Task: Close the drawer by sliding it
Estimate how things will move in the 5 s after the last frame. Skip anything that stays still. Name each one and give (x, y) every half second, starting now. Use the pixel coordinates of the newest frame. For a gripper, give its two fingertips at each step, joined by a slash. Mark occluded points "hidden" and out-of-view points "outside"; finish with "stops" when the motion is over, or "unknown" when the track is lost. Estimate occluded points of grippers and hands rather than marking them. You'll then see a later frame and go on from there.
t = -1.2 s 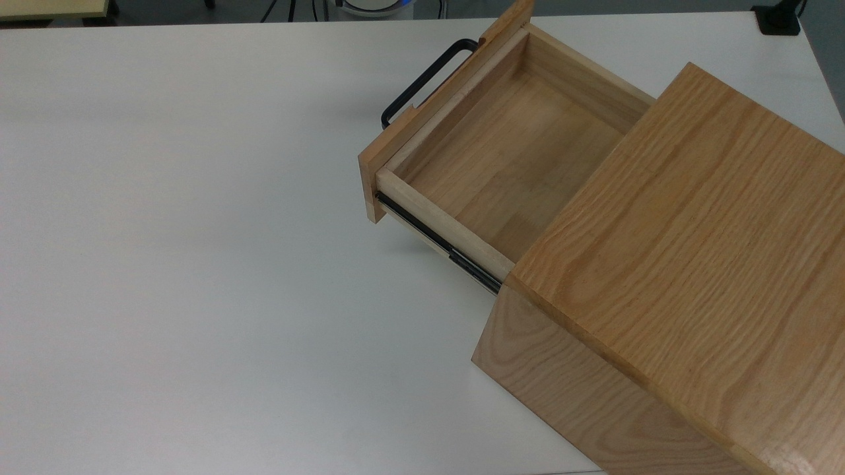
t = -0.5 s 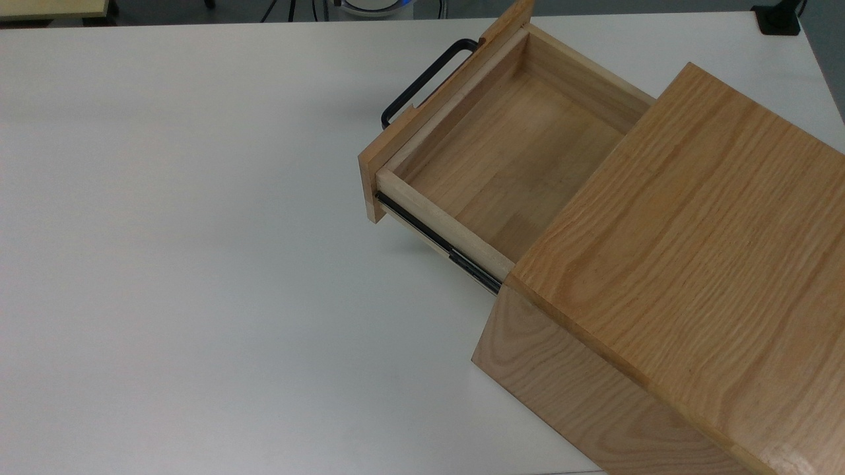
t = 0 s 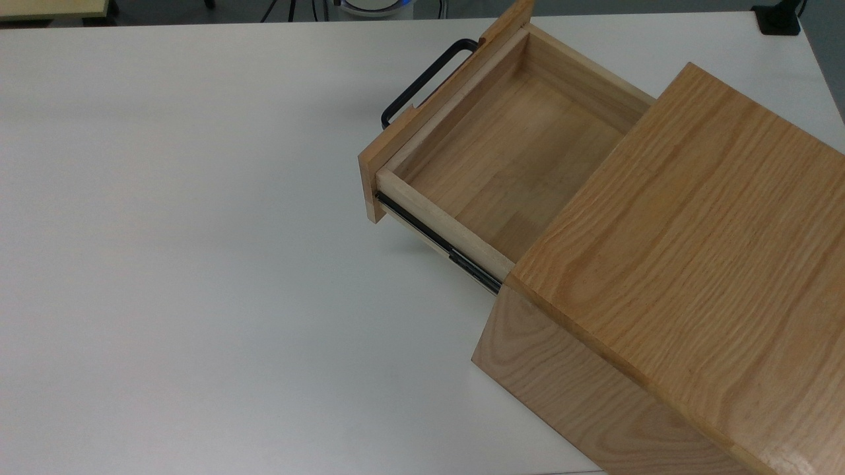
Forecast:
wooden drawer with black handle: (528, 161) (528, 161) (528, 161) (528, 161) (528, 161) (528, 161) (528, 161) (538, 167) (571, 189) (617, 220) (653, 244)
robot gripper: outside outside outside (271, 3)/(349, 20) (306, 20)/(341, 24) (347, 35)/(354, 32) (380, 70)/(387, 66) (404, 111)/(411, 107) (433, 146)/(440, 142) (474, 176)/(481, 171) (507, 200)/(514, 195)

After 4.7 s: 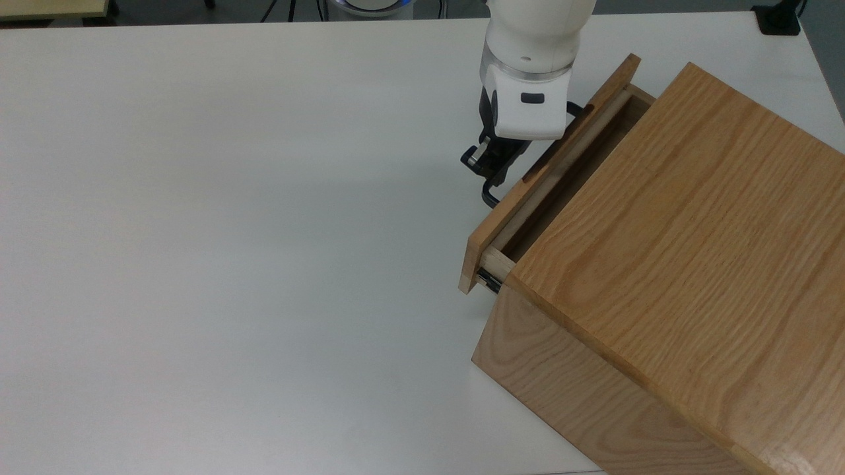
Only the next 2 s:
wooden drawer with black handle: (638, 234) (666, 253) (677, 261) stops
robot gripper: (495, 186)/(502, 181) (518, 212)/(524, 208) (525, 203)/(532, 199) (456, 127)/(474, 121) (325, 50)/(374, 44)

